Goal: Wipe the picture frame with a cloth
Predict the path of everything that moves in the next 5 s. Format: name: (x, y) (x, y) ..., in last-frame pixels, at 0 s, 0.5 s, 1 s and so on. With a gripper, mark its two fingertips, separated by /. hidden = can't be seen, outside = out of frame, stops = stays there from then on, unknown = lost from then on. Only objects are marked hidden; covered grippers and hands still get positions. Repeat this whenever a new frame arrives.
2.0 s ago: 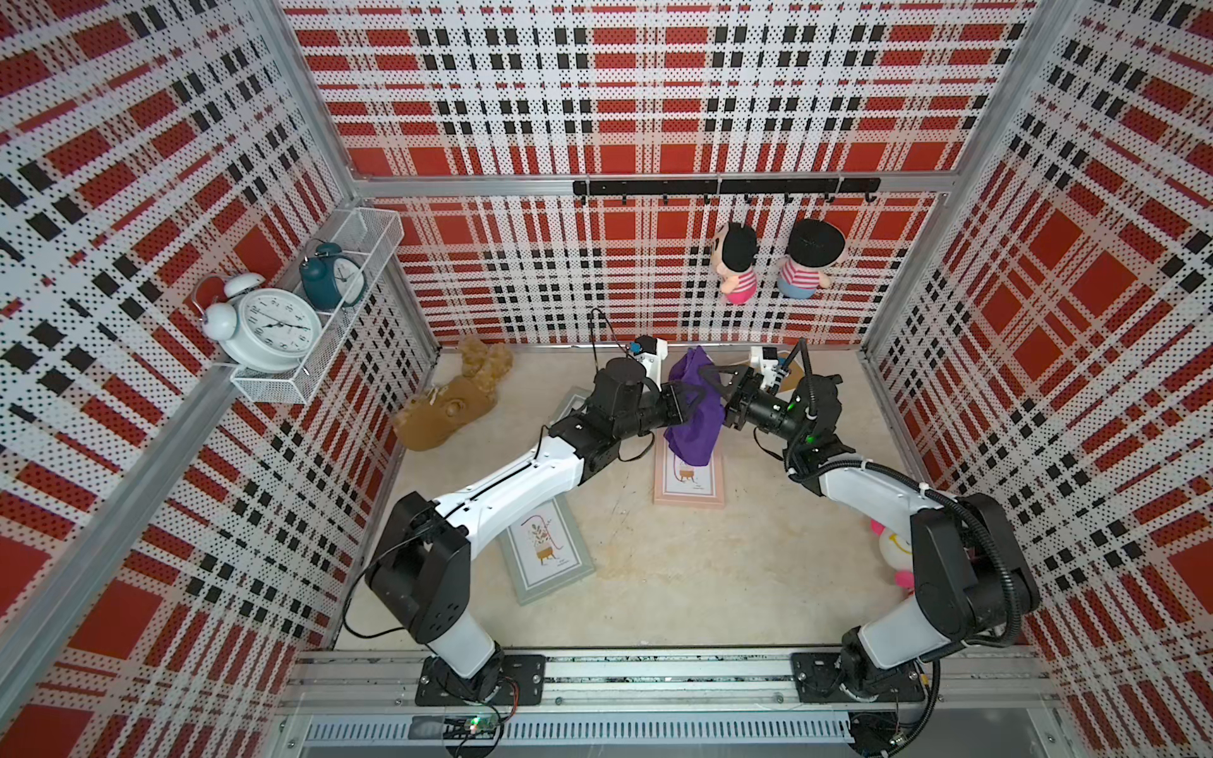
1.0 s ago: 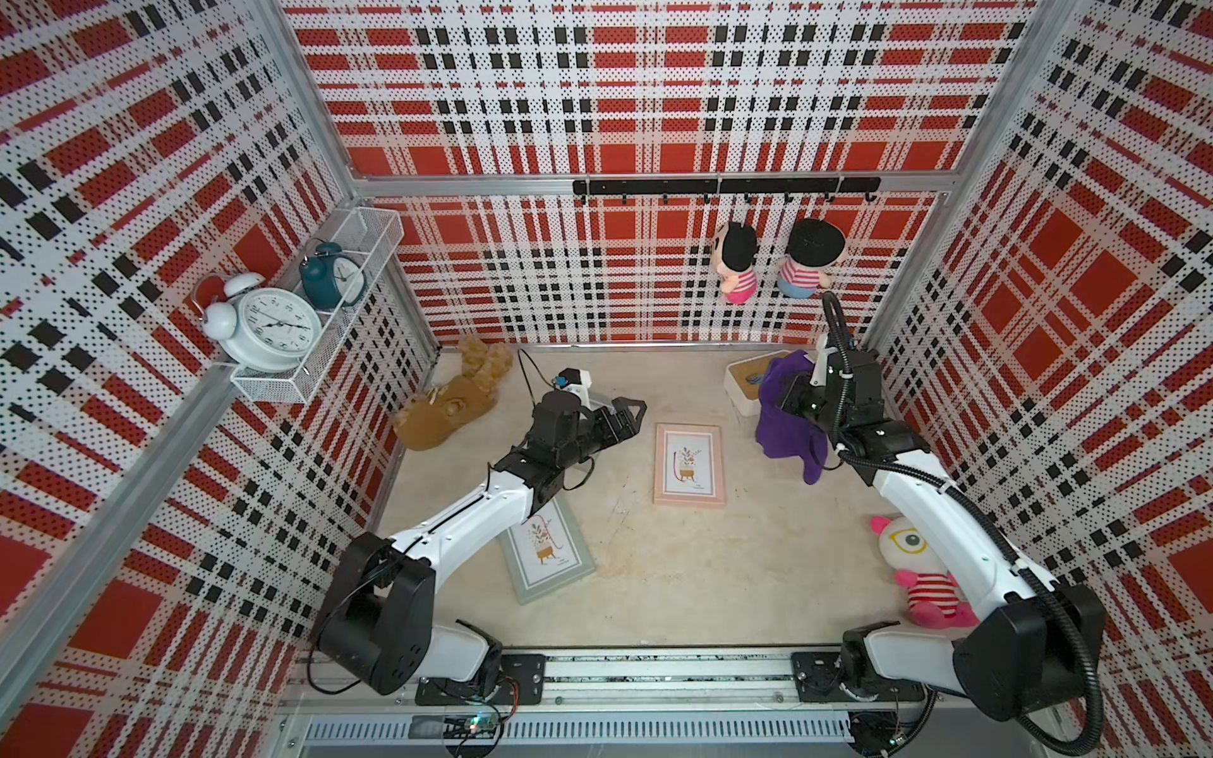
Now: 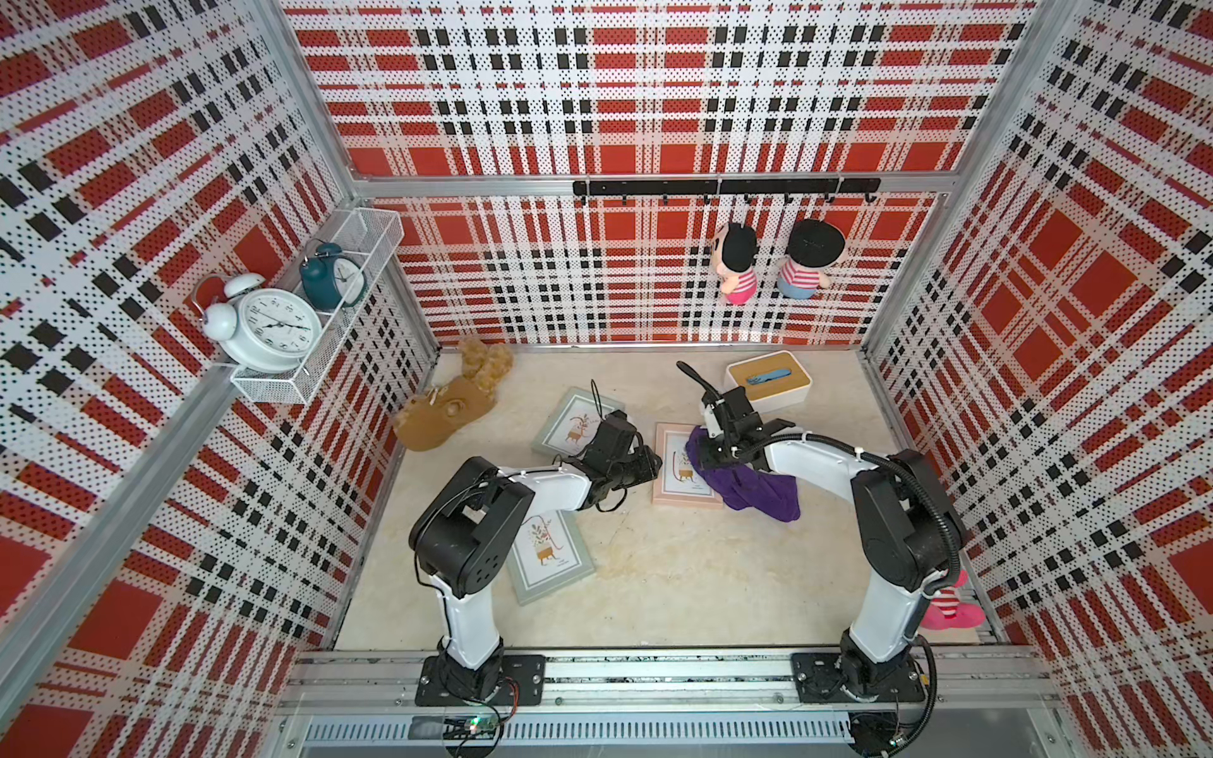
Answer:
purple cloth: (745, 479) (737, 474) (741, 476) (728, 467) (721, 462) (722, 463) (722, 462) (727, 466) (726, 466) (734, 469) (741, 472)
robot's right gripper: (699, 453)/(701, 453) (688, 454)/(691, 454) (697, 445)/(699, 444) (682, 452)/(684, 451) (678, 442)/(681, 442) (678, 437)/(681, 437) (675, 441)/(678, 441) (687, 443)/(690, 443) (698, 446)/(700, 445) (693, 446)/(696, 445) (688, 447)/(691, 447)

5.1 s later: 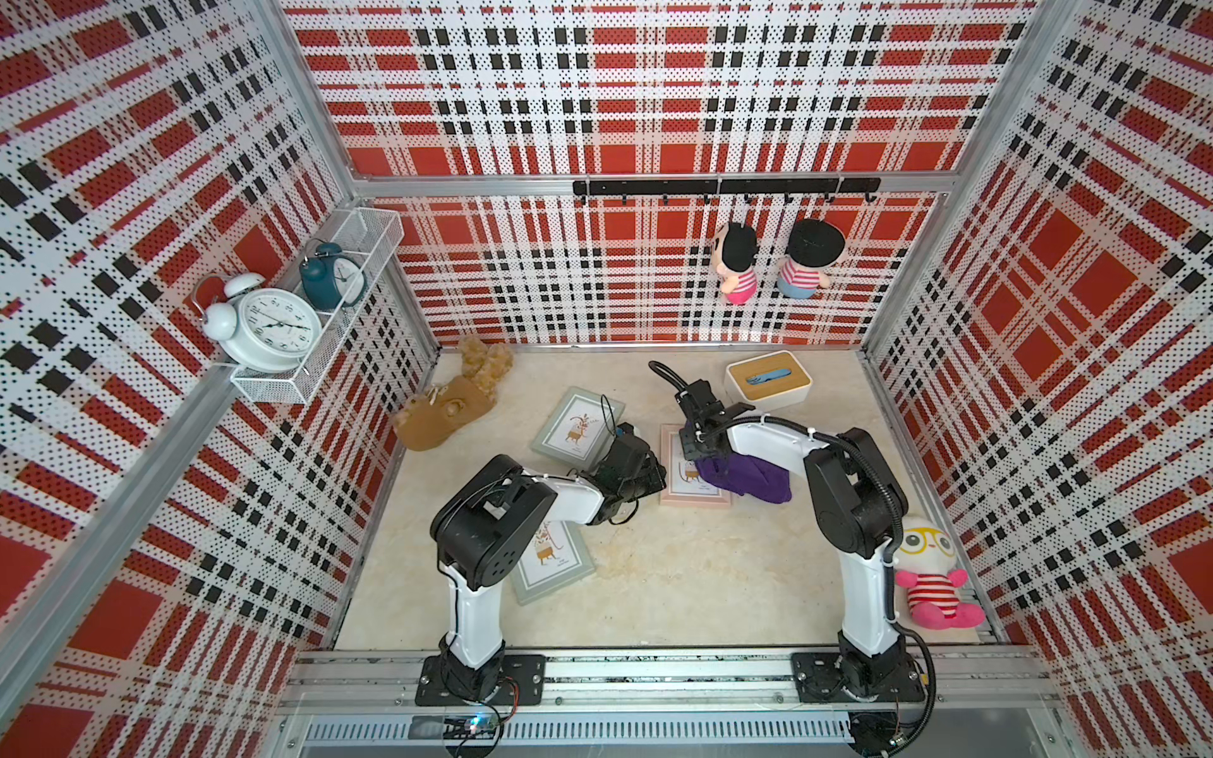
robot's right gripper: (698, 444)/(701, 444) (694, 445)/(697, 444) (689, 446)/(692, 445) (683, 449)/(685, 448) (684, 454)/(687, 453) (707, 455)/(709, 454) (710, 456)/(713, 455) (697, 464)/(700, 464) (693, 468)/(696, 467) (686, 453)/(688, 452) (705, 479)/(707, 478)

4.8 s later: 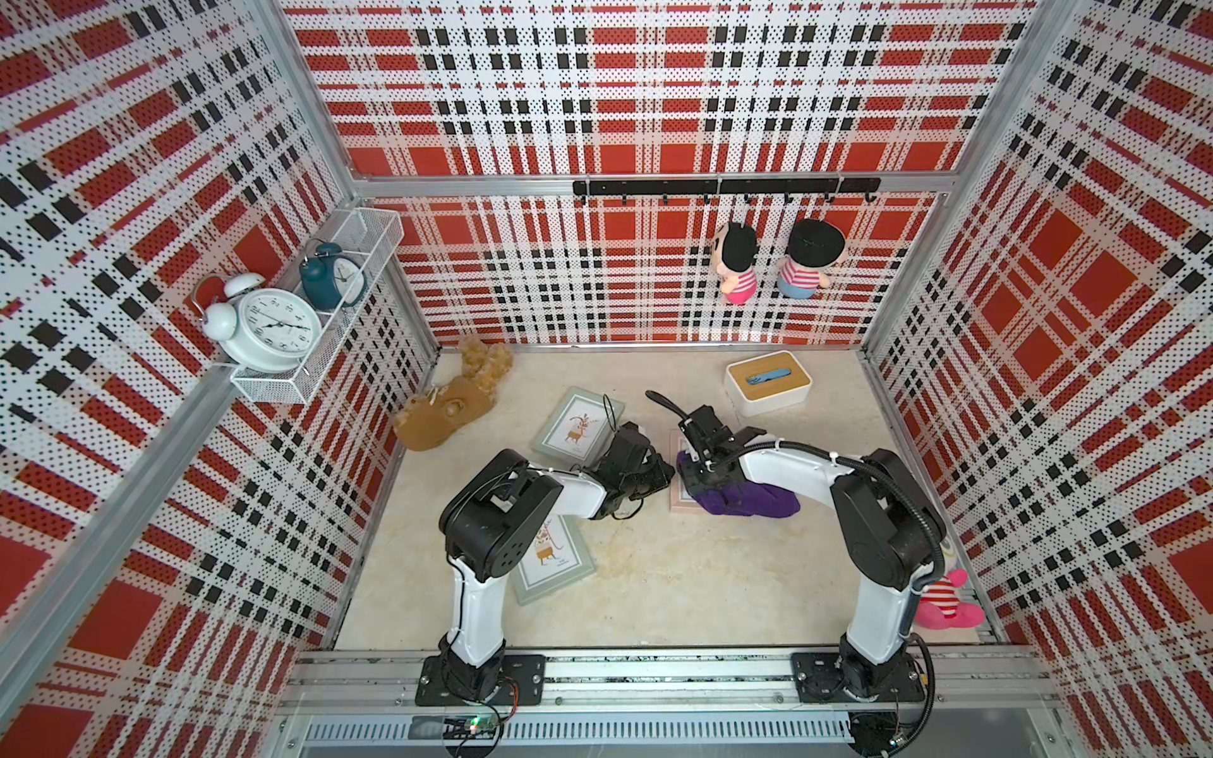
purple cloth: (737, 491) (745, 495) (759, 500) (738, 492) (743, 495) (738, 481) (755, 502) (762, 505) (780, 512) (777, 494) (765, 494)
robot's right gripper: (694, 481)/(697, 480) (710, 476)/(712, 475) (716, 474)/(719, 473) (699, 460)/(702, 459) (697, 483)/(699, 483) (691, 459)/(694, 459) (700, 473)/(703, 473) (710, 480)/(713, 480) (767, 465)/(770, 465) (726, 446)/(729, 446) (723, 463)/(726, 463)

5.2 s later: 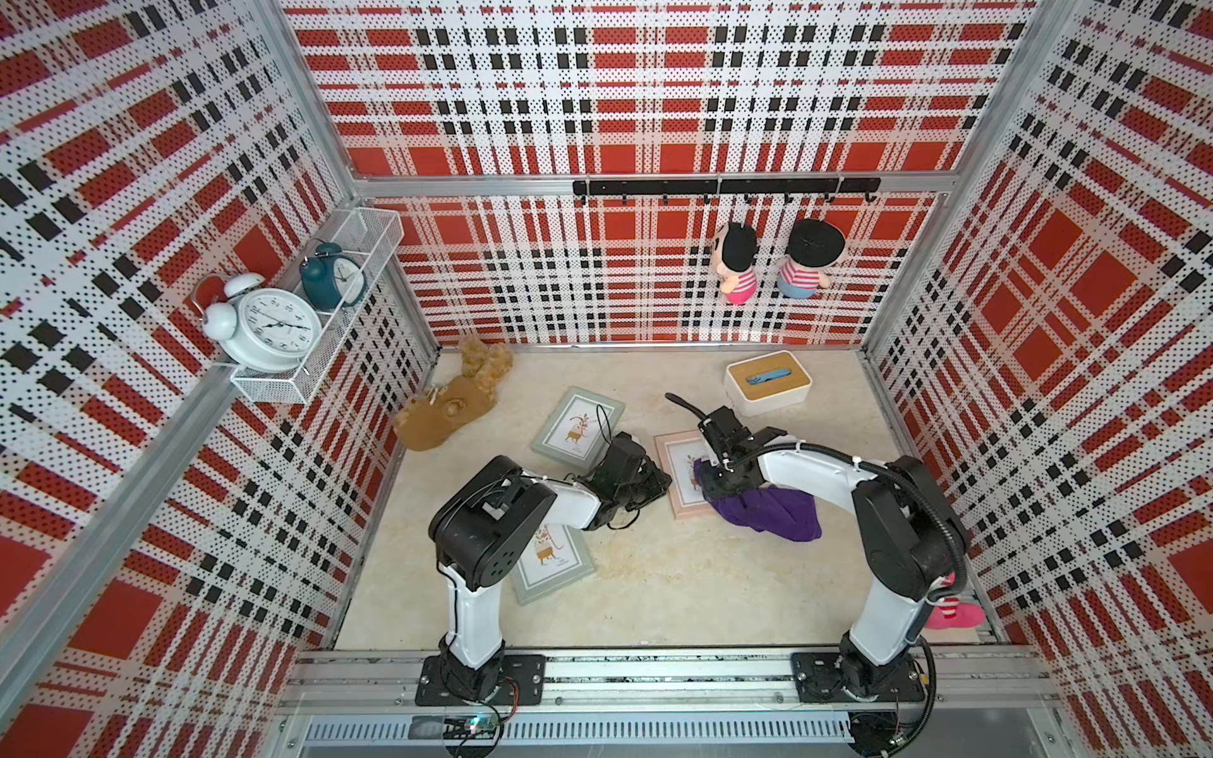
purple cloth: (762, 504) (751, 481) (757, 486) (757, 486) (741, 476) (733, 466) (750, 471) (768, 478) (761, 494) stops
robot's right gripper: (715, 487)/(718, 486) (707, 451)/(709, 451) (715, 465)/(717, 465) (729, 458)/(732, 457) (691, 450)/(694, 449) (708, 440)/(710, 440) (686, 440)/(688, 440) (735, 438)/(738, 438) (718, 468)/(721, 468) (705, 472)/(708, 471) (706, 474)/(708, 473)

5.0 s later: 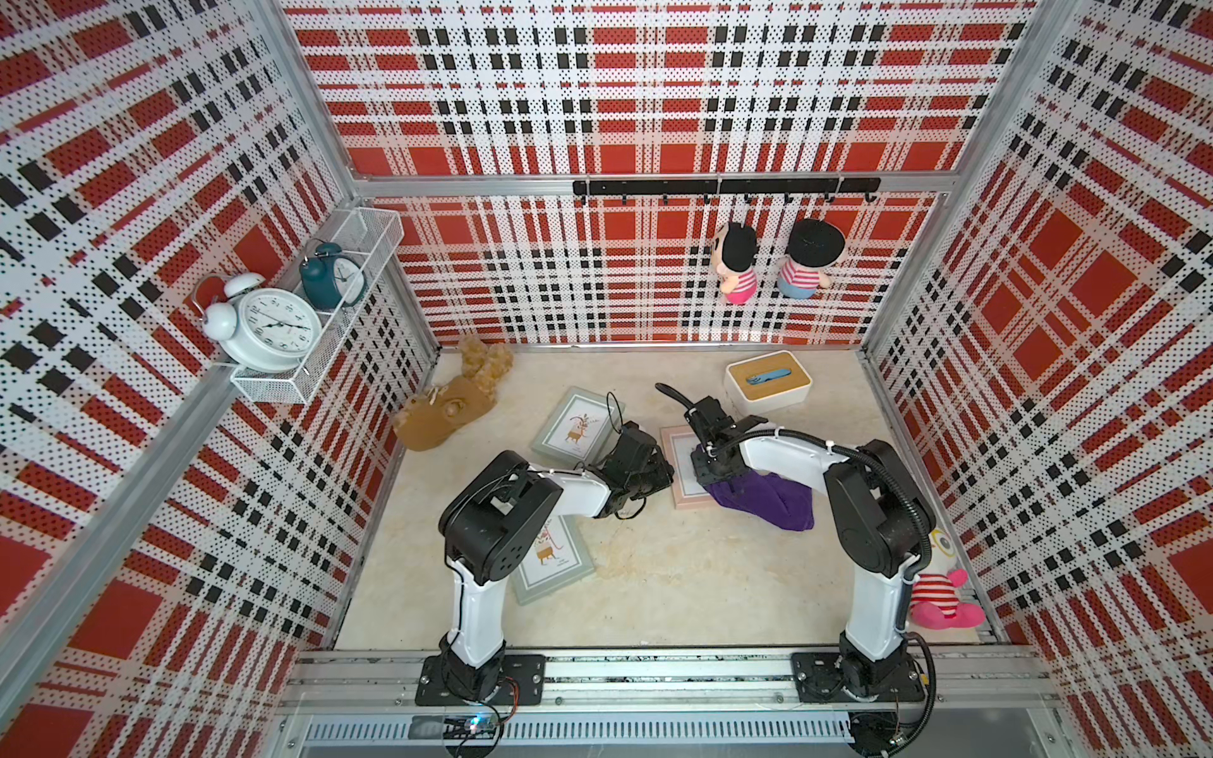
purple cloth: (760, 495) (755, 497) (776, 497) (789, 495) (722, 462) (665, 451) (667, 478) (705, 479) (720, 472) stops
pink picture frame: (703, 464) (704, 464) (715, 464) (730, 462) (734, 463) (737, 464) (747, 467) (795, 479) (817, 485) stops
green picture frame: (578, 428) (578, 428) (578, 428) (578, 428) (578, 428) (578, 428) (578, 428) (578, 428) (578, 428) (586, 430) (618, 450)
robot's left gripper: (666, 472)/(671, 470) (667, 472)/(672, 470) (667, 473)/(672, 470) (664, 478)/(669, 475) (638, 455)/(662, 443) (549, 439)/(582, 414) (544, 446)/(578, 421) (535, 447)/(569, 423) (525, 418)/(558, 398) (553, 410)/(568, 403) (593, 423)/(604, 419)
robot's right gripper: (709, 472)/(712, 471) (723, 474)/(726, 473) (713, 475)/(716, 475) (757, 440)/(760, 440) (712, 405)/(715, 405) (649, 418)/(652, 418) (676, 447)/(678, 447) (752, 451)/(755, 451) (743, 419)/(747, 419) (717, 433)/(720, 433) (717, 434)/(720, 434)

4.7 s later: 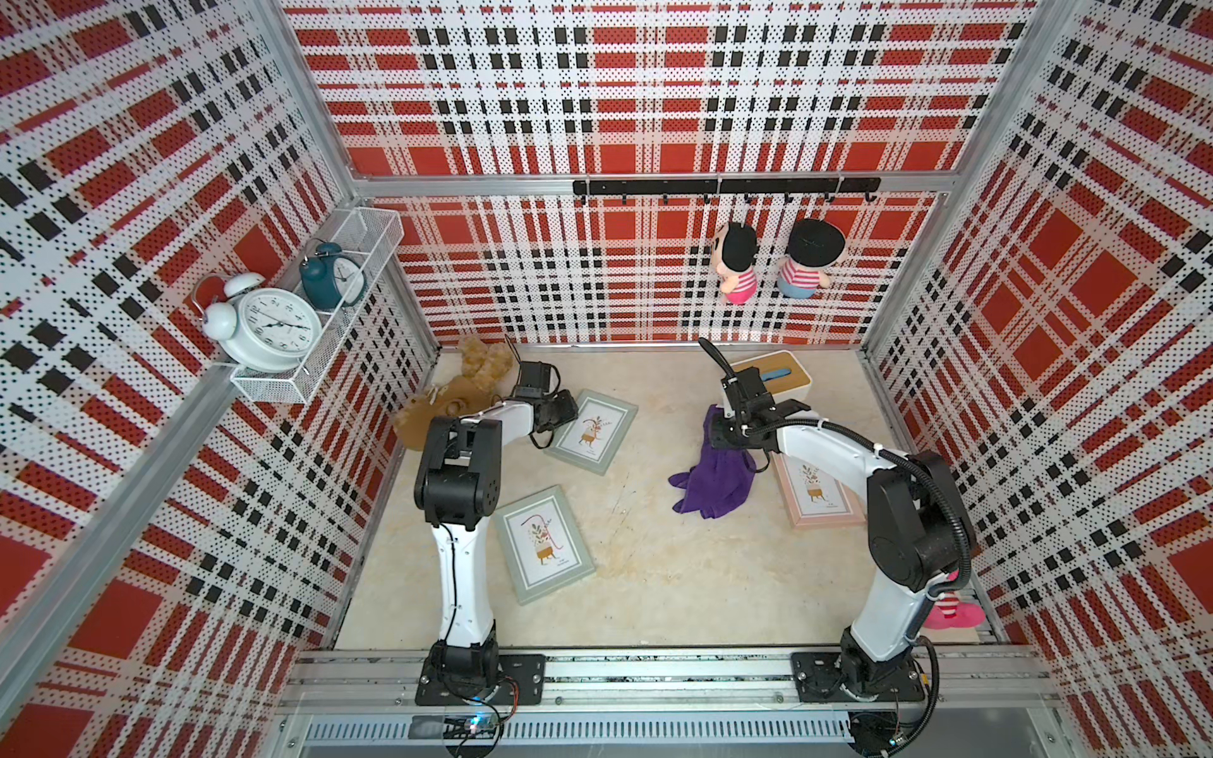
purple cloth: (716, 470) (722, 475) (712, 459) (715, 455) (722, 512) (711, 489) (724, 529) (721, 535) (719, 541) (716, 546) (718, 522)
green picture frame: (593, 432) (639, 466) (657, 481) stops
robot's left gripper: (568, 414)/(580, 408) (625, 440)/(637, 438) (628, 470)/(644, 464) (622, 477)/(636, 471) stops
robot's right gripper: (717, 434)/(720, 434) (716, 435)/(719, 435) (688, 433)/(691, 433) (687, 411)/(690, 411) (690, 485)/(694, 485) (682, 450)/(685, 451) (691, 501)/(694, 501) (677, 492)/(680, 492) (678, 445)/(681, 445) (680, 501)/(682, 500) (686, 454)/(689, 454)

